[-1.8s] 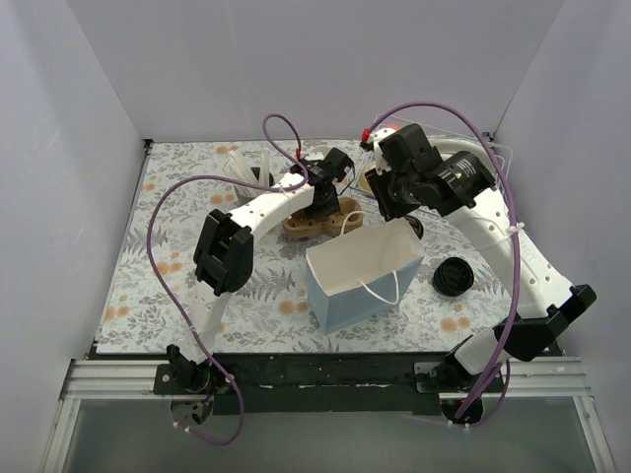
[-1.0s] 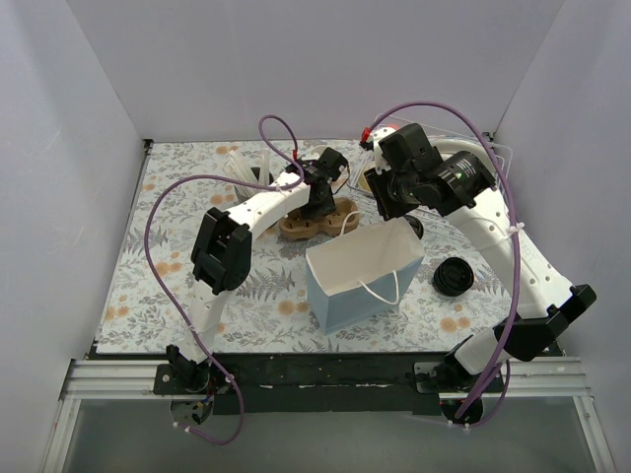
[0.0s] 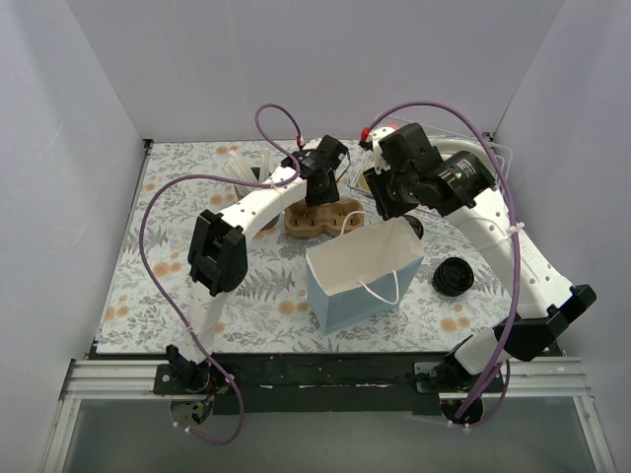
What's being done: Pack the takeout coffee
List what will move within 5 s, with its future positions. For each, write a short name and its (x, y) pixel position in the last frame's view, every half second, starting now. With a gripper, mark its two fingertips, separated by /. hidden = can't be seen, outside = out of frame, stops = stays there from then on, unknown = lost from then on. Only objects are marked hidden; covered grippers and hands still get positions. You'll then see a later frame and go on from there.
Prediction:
robot's left gripper: (317, 204)/(329, 201) (311, 212)/(330, 208) (312, 216)/(330, 212) (316, 217)/(328, 214) (316, 212)/(328, 210) (314, 210)/(330, 207) (313, 213)/(330, 210) (317, 215)/(329, 212) (323, 204)/(329, 203) (313, 211)/(330, 208) (317, 214)/(330, 211)

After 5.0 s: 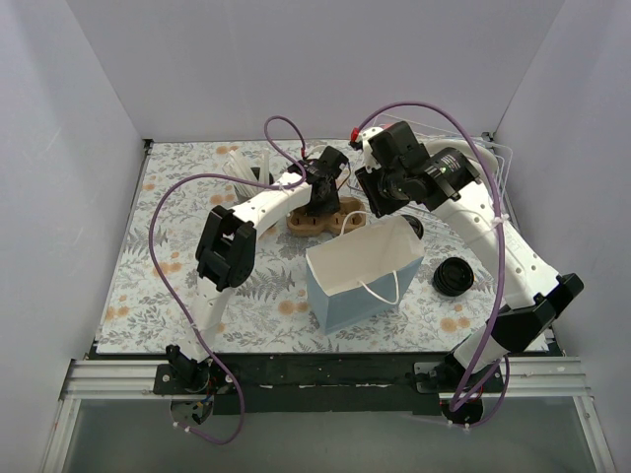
brown pulp cup carrier: (326, 215) (325, 211) (318, 216) (316, 218) (317, 217) (318, 215) (320, 212) (322, 207) (321, 202) (319, 201) (322, 211)
brown pulp cup carrier: (326, 218) (325, 214) (318, 219) (316, 221) (317, 220) (318, 218) (320, 215) (322, 210) (321, 205) (319, 204) (322, 214)
robot's left gripper: (317, 214)/(330, 211) (317, 207)/(330, 205) (313, 210)/(327, 208) (307, 215)/(320, 214) (307, 213)/(320, 213) (308, 212)/(322, 211) (310, 211)/(324, 211) (315, 205)/(328, 204) (314, 199)/(327, 198) (313, 202)/(326, 200) (312, 210)/(325, 209)

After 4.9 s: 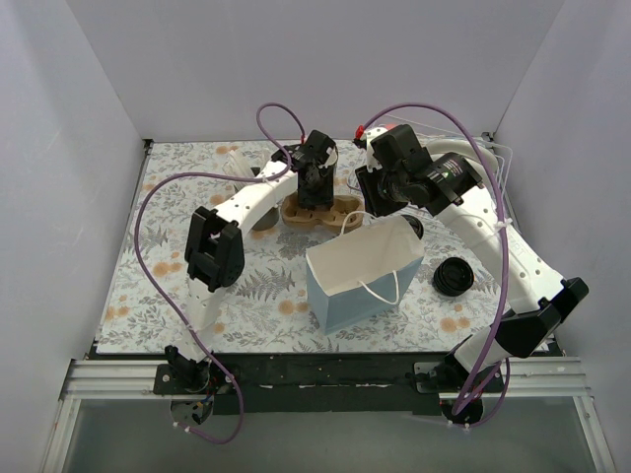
brown pulp cup carrier: (322, 211) (320, 209) (320, 201) (325, 176) (314, 167) (315, 172) (315, 173) (319, 174) (335, 177) (350, 202) (351, 243)
robot's left gripper: (313, 208)/(327, 207) (306, 204)/(320, 203) (314, 197)/(328, 196) (317, 176)/(331, 173) (306, 164)/(320, 159) (309, 173)/(322, 167) (309, 173)/(321, 167) (311, 176)/(322, 169) (300, 168)/(334, 148) (265, 160)/(299, 149) (270, 171)/(304, 163)
robot's right gripper: (367, 209)/(377, 205) (368, 207)/(377, 204) (367, 202)/(377, 199) (376, 200)/(386, 197) (373, 182)/(385, 179) (353, 166)/(365, 164) (352, 163)/(368, 161) (356, 163)/(357, 163) (365, 149)/(365, 149) (396, 194)/(396, 194) (389, 222)/(389, 222)

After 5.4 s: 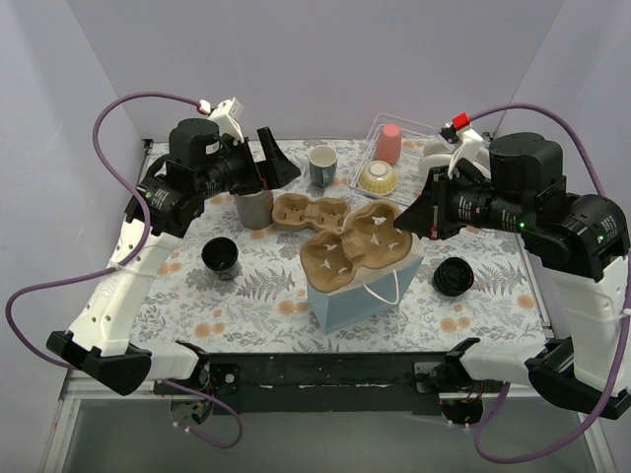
brown pulp cup carrier: (356, 246) (364, 244) (369, 241) (370, 248) (360, 250) (366, 246) (365, 259) (356, 263) (353, 257) stops
robot's left gripper: (266, 177)/(300, 170) (265, 177)/(300, 171) (265, 177)/(300, 171) (265, 177)/(300, 171) (266, 183)/(300, 177) (273, 204)/(303, 198) (289, 229)/(307, 226) (292, 233)/(308, 230) (292, 225)/(311, 223) (316, 203)/(334, 210) (342, 197)/(358, 211)
robot's right gripper: (395, 221)/(395, 221) (403, 221)/(403, 221) (409, 215)/(409, 215) (410, 229)/(410, 229) (398, 235)/(398, 235) (402, 218)/(402, 218) (399, 237)/(399, 237) (390, 246)/(390, 246) (387, 236)/(387, 236) stops

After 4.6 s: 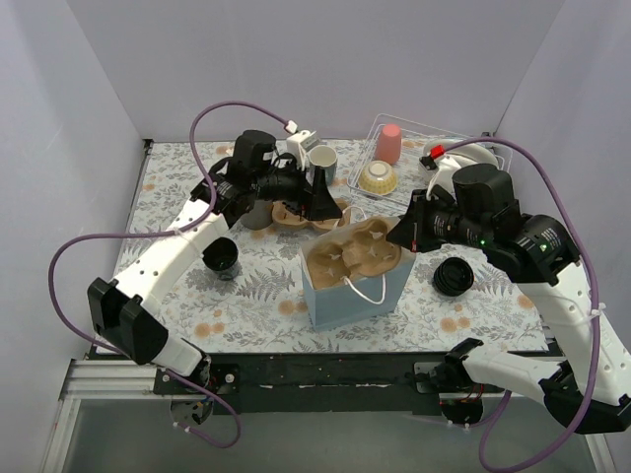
brown pulp cup carrier: (354, 254) (353, 254) (351, 254) (349, 255) (349, 261) (348, 272) (349, 282) stops
robot's left gripper: (325, 204)/(342, 212) (342, 196)/(359, 209) (336, 190)/(354, 202) (337, 196)/(349, 203) (344, 206)/(347, 208) (345, 208)/(346, 209) (338, 205)/(351, 210) (306, 173)/(338, 174) (270, 216)/(299, 213) (282, 228)/(306, 223) (283, 245)/(307, 237)
robot's right gripper: (388, 235)/(388, 235) (389, 239)/(389, 239) (387, 236)/(387, 236) (387, 224)/(387, 224) (384, 229)/(384, 229) (380, 251)/(383, 251) (388, 222)/(396, 222) (389, 233)/(406, 232) (386, 228)/(402, 227) (394, 240)/(402, 239) (396, 242)/(396, 242)

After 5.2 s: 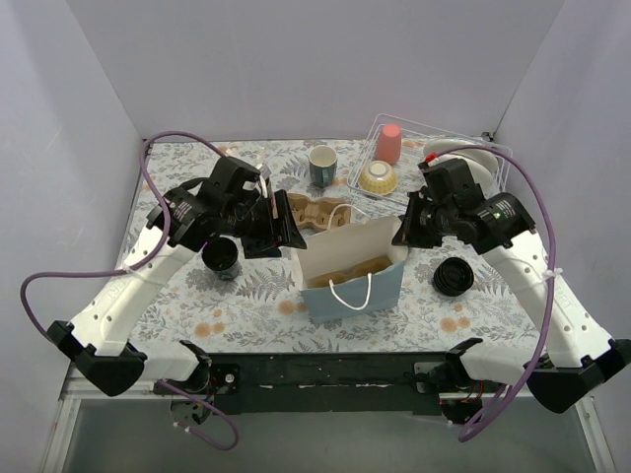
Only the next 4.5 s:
brown pulp cup carrier: (348, 280) (348, 283) (341, 282) (338, 281) stops
black lidded coffee cup: hidden (406, 235) (406, 235) (406, 235) (406, 235) (407, 235) (407, 235) (408, 235) (413, 211) (419, 180)
robot's left gripper: (282, 254)/(306, 245) (289, 254)/(297, 252) (284, 247)/(287, 247) (264, 232)/(299, 236) (256, 228)/(296, 226) (262, 235)/(301, 232) (265, 236)/(302, 235) (273, 240)/(304, 237) (277, 245)/(299, 242) (288, 228)/(290, 228)
robot's right gripper: (394, 241)/(394, 241) (392, 246)/(396, 246) (405, 200)/(433, 204) (407, 221)/(438, 224) (394, 222)/(423, 223) (395, 225)/(422, 226) (395, 225)/(422, 226) (396, 225)/(421, 226) (401, 216)/(427, 215) (409, 154)/(438, 150)

